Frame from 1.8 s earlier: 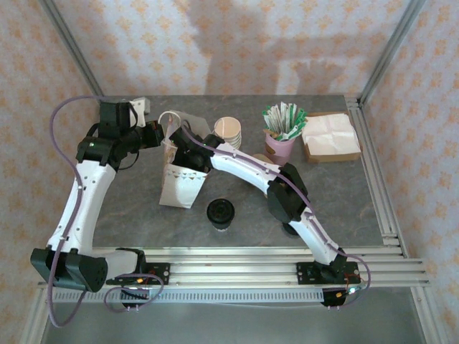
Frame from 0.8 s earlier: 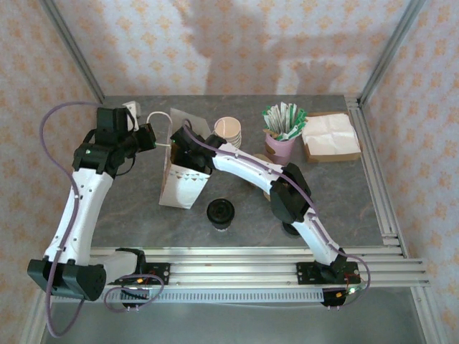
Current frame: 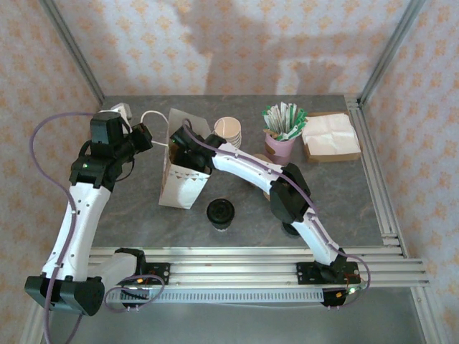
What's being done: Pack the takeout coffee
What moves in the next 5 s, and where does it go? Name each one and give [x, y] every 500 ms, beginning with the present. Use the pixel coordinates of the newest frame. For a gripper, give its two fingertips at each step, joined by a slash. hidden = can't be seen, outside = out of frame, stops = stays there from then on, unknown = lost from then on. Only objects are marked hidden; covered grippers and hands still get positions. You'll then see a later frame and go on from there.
robot's right gripper: [178, 168]/[183, 170] [179, 172]/[184, 173] [179, 178]/[183, 179] [176, 177]/[185, 179] [171, 171]/[188, 175] [168, 156]/[188, 162] [166, 144]/[185, 148] [164, 124]/[184, 127] [167, 124]/[185, 126] [187, 116]/[208, 116] [247, 137]/[274, 131]

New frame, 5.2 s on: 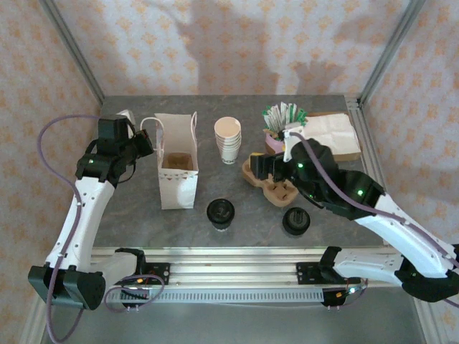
coffee cup with black lid: [220, 214] [220, 214] [220, 214] [220, 214] [220, 214] [220, 214] [220, 214] [220, 214] [220, 214] [220, 212] [221, 202]
robot's right gripper: [255, 155]/[282, 147] [245, 198]/[267, 187] [221, 217]/[239, 202] [210, 211]/[232, 201] [209, 214]/[231, 205] [210, 216]/[232, 206] [211, 215]/[231, 206] [211, 215]/[231, 206] [211, 215]/[231, 207] [212, 213]/[229, 206] [215, 204]/[233, 198]

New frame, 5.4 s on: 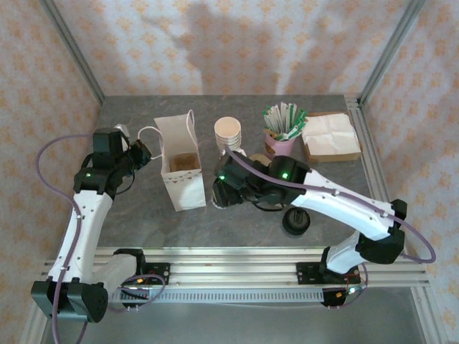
white paper bag: [181, 162] [185, 163] [190, 164] [198, 167] [203, 169] [204, 170] stops
brown pulp cup carrier: [186, 174] [190, 175] [195, 177] [203, 179] [208, 180] [209, 181] stops
coffee cup with black lid: [222, 193] [209, 178] [197, 162] [195, 155] hidden [207, 166] [209, 169] [211, 173] [212, 177] stops
robot's left gripper: [147, 151]/[147, 151] [151, 154]/[151, 154] [157, 159]/[157, 159] [168, 163]/[168, 163] [175, 165]/[175, 165] [173, 166]/[173, 166] [173, 166]/[173, 166] [177, 170]/[177, 170] [176, 171]/[176, 171] stops
robot's right gripper: [222, 192]/[240, 186] [208, 164]/[227, 157] [187, 151]/[207, 141] [190, 155]/[208, 146] [196, 157]/[213, 148] [201, 163]/[218, 154] [205, 171]/[220, 162] [207, 174]/[222, 165] [209, 178]/[224, 170] [210, 185]/[225, 176] [209, 185]/[223, 177]

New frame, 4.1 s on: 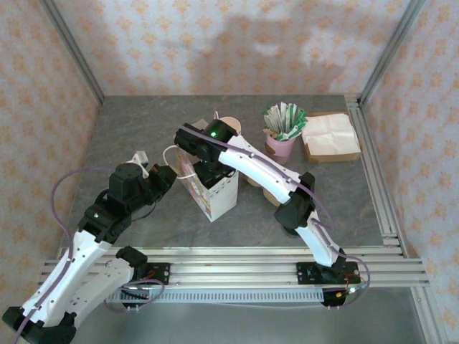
coffee cup with black lid: [212, 177] [212, 178] [211, 178] [211, 180] [211, 182] [211, 184] [212, 185] [214, 186] stops
robot's right gripper: [210, 180]/[224, 171] [211, 186]/[225, 177] [208, 185]/[223, 177] [206, 182]/[221, 175] [206, 186]/[220, 179] [206, 188]/[220, 181] [207, 189]/[221, 182] [208, 190]/[222, 184] [209, 192]/[222, 185] stops

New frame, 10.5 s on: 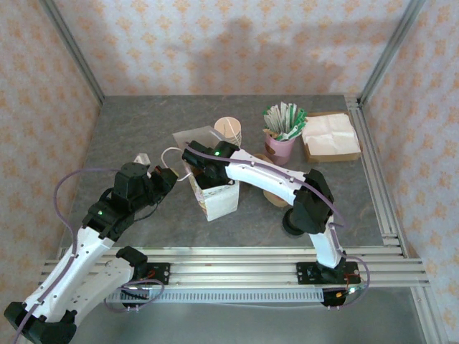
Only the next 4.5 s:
coffee cup with black lid: [216, 191] [216, 191] [216, 195] [215, 197] [214, 199] stops
robot's right gripper: [203, 192]/[227, 183] [203, 192]/[227, 183] [204, 195]/[228, 185] [202, 194]/[226, 184] [201, 190]/[224, 180] [198, 183]/[222, 173] [197, 174]/[222, 164] [196, 167]/[220, 157] [196, 165]/[218, 157] [196, 145]/[219, 138]

